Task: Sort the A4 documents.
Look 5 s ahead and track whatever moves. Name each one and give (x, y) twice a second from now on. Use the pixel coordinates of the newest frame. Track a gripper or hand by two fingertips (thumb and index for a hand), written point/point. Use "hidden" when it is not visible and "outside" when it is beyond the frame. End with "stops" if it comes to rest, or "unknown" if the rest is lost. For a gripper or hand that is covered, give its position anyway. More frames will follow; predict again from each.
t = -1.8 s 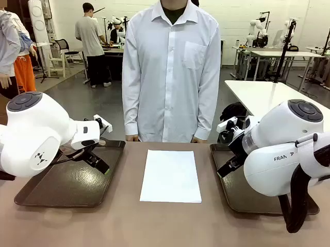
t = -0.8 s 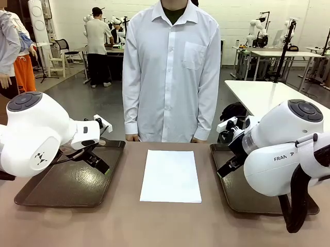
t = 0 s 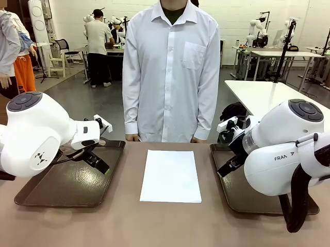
white A4 sheet: (171, 176) (171, 176) (171, 176) (171, 176) (171, 176) (171, 176) (171, 176) (169, 175) (165, 172) (166, 160) (171, 142)
hand on the left: (136, 142)/(132, 144) (136, 142)/(132, 144) (136, 142)/(132, 144) (136, 142)/(131, 144) (135, 142)/(131, 144) (142, 146)/(136, 148) (149, 150)/(140, 152) (151, 151)/(142, 153) (144, 146)/(140, 148) (145, 138)/(142, 141) (150, 127)/(147, 131)
hand on the right: (192, 144)/(196, 147) (192, 144)/(196, 147) (192, 144)/(196, 147) (191, 144)/(195, 147) (191, 144)/(195, 147) (190, 146)/(196, 151) (190, 148)/(196, 155) (190, 148)/(197, 157) (191, 146)/(195, 155) (192, 139)/(196, 147) (193, 129)/(197, 135)
robot's left gripper: (107, 172)/(90, 160) (97, 149)/(80, 136) (62, 125)/(47, 114) (33, 122)/(19, 109) stops
robot's right gripper: (237, 162)/(220, 174) (255, 145)/(239, 153) (303, 128)/(290, 133) (313, 123)/(300, 128) stops

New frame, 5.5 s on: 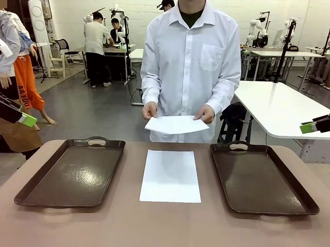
white A4 sheet: (176, 125) (168, 120) (163, 122) (160, 124) (156, 126) (153, 127) (151, 126) stops
hand on the left: (156, 117)/(152, 121) (153, 115)/(149, 119) (151, 115)/(147, 119) (148, 116)/(145, 119) (144, 116)/(141, 119) (140, 116)/(141, 119) (138, 115)/(141, 117) stops
hand on the right: (194, 119)/(199, 122) (189, 116)/(195, 122) (205, 123)/(213, 130) (226, 131)/(238, 140) (237, 134)/(252, 145) (234, 133)/(249, 143) (230, 131)/(245, 141) (229, 131)/(243, 141) stops
robot's right gripper: (314, 123)/(301, 129) (314, 123)/(301, 129) (314, 123)/(301, 129) (314, 123)/(301, 129) (314, 123)/(301, 129) (313, 124)/(301, 129) (294, 133)/(282, 134) (239, 137)/(229, 128) (215, 135)/(208, 118) (198, 138)/(191, 118) (185, 138)/(178, 118)

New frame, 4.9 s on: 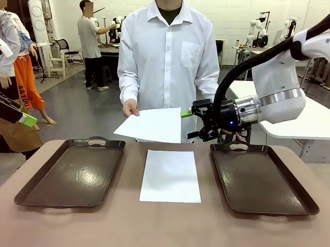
white A4 sheet: (153, 125) (153, 125) (153, 125) (154, 125) (154, 125) (154, 125) (154, 125) (155, 132) (159, 136) (163, 138) (188, 145)
hand on the left: (138, 115)/(143, 115) (139, 115)/(143, 115) (139, 115)/(143, 115) (139, 115)/(143, 115) (139, 115)/(143, 115) (139, 115)/(143, 115) (139, 115)/(143, 115) (136, 122)/(139, 125) (133, 134)/(131, 137) (135, 141)/(131, 143) (136, 141)/(131, 144)
robot's right gripper: (187, 137)/(180, 116) (181, 137)/(175, 117) (176, 133)/(172, 112) (170, 133)/(167, 114) (169, 132)/(166, 120) (168, 128)/(167, 124) (169, 126)/(168, 126) (169, 126)/(168, 125) (169, 126)/(168, 125) (169, 126)/(169, 125) (199, 123)/(199, 123)

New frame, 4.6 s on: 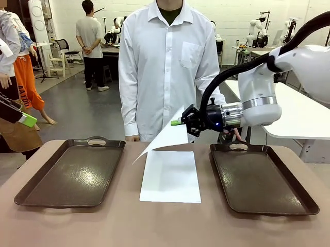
white A4 sheet: (163, 138) (194, 146) (220, 158) (234, 164) (243, 165) (247, 169) (251, 174) stops
robot's right gripper: (172, 125)/(172, 124) (206, 127)/(206, 127) (225, 148)/(225, 148) (244, 157)/(244, 157) (256, 166)/(256, 166) (260, 172)/(260, 171) (263, 171)/(263, 171) (266, 173)/(265, 173) (273, 171)/(265, 166) (289, 171)/(272, 163) (290, 171)/(271, 162)

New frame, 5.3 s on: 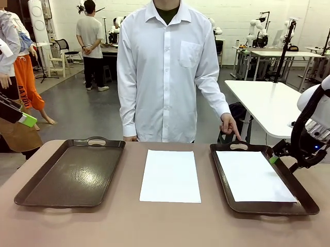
hand on the left: (134, 142)/(130, 144) (134, 142)/(130, 144) (134, 142)/(130, 144) (134, 142)/(130, 144) (134, 142)/(130, 144) (135, 142)/(130, 144) (135, 142)/(130, 144) (134, 141)/(129, 142) (146, 135)/(143, 140) (154, 153)/(143, 158) (150, 149)/(145, 151)
hand on the right: (225, 132)/(241, 140) (225, 131)/(241, 140) (226, 129)/(237, 138) (200, 133)/(203, 137) (198, 139)/(203, 142) (201, 141)/(206, 142) (202, 142)/(207, 143) (200, 141)/(204, 142) (193, 135)/(195, 140) (188, 141)/(195, 156) (190, 139)/(194, 155)
robot's right gripper: (290, 171)/(271, 162) (290, 171)/(271, 162) (285, 159)/(267, 152) (280, 116)/(269, 114) (299, 116)/(301, 118) (296, 114)/(299, 120) (292, 117)/(295, 123) stops

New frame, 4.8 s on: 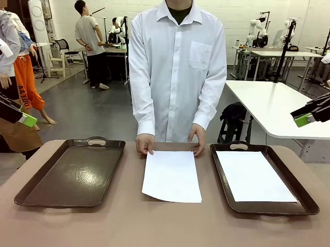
white A4 sheet: (172, 175) (171, 167) (173, 120) (175, 119) (176, 118) (161, 124) (152, 129) (152, 134) (157, 133) (156, 130) (154, 129)
hand on the left: (153, 154)/(145, 154) (146, 141)/(145, 146) (154, 114)/(150, 117) (154, 112)/(150, 116) (155, 111)/(150, 114) (147, 114)/(147, 115) (140, 115)/(144, 116) (139, 116)/(143, 117) (141, 117)/(145, 117) (140, 115)/(145, 115) (139, 114)/(143, 114)
hand on the right: (189, 140)/(195, 156) (190, 137)/(193, 153) (193, 113)/(199, 116) (193, 111)/(199, 115) (193, 109)/(199, 113) (220, 126)/(231, 136) (230, 132)/(243, 144) (227, 131)/(242, 142) stops
robot's right gripper: (292, 117)/(295, 123) (292, 117)/(295, 123) (292, 117)/(295, 123) (292, 117)/(295, 123) (292, 117)/(295, 123) (292, 117)/(295, 123) (292, 117)/(295, 123) (292, 117)/(295, 123) (255, 127)/(256, 129) (218, 130)/(215, 125) (196, 134)/(192, 124)

